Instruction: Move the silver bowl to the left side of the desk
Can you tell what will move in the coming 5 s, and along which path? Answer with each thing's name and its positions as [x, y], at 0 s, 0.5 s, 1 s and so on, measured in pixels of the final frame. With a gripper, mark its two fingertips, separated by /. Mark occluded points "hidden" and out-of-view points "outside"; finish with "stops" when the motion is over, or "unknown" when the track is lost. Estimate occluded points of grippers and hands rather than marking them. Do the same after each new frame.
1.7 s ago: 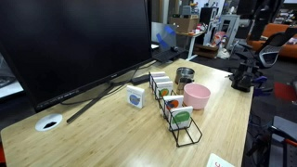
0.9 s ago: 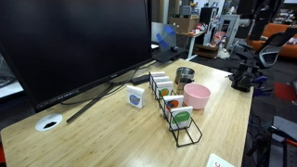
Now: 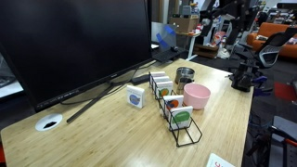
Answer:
gripper: [227, 45]/[204, 37] [224, 45]/[201, 37] [205, 51]/[185, 44] [203, 60]/[185, 55] [202, 60]/[184, 55] [206, 67]/[189, 61] [205, 73]/[190, 67] [204, 75]/[189, 68] [200, 77]/[188, 70] [199, 78]/[188, 71] [199, 80]/[189, 73]

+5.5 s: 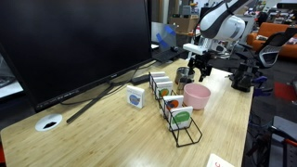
silver bowl with red base: [185, 76] [186, 77] [186, 77] [186, 77] [186, 77] [186, 77] [185, 72] [185, 67] [181, 56] [173, 59] [162, 71]
gripper: [200, 82]/[190, 75] [202, 84]/[192, 77] [199, 76]/[189, 69] [199, 77]/[190, 69] [201, 84]/[191, 77] [196, 82]/[191, 79] [193, 80]/[192, 80] [192, 72]/[191, 72] [189, 61]/[188, 60] [189, 58]/[187, 57] [179, 74]/[177, 74]

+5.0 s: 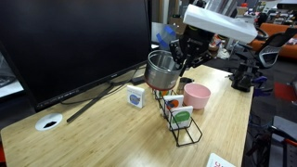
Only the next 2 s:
silver bowl with red base: [162, 71] [151, 94] [142, 111] [142, 123] [142, 127]
gripper: [179, 74]/[177, 74] [167, 93]/[164, 93] [156, 110]/[154, 110] [157, 117]/[155, 117] [160, 113]/[150, 115]

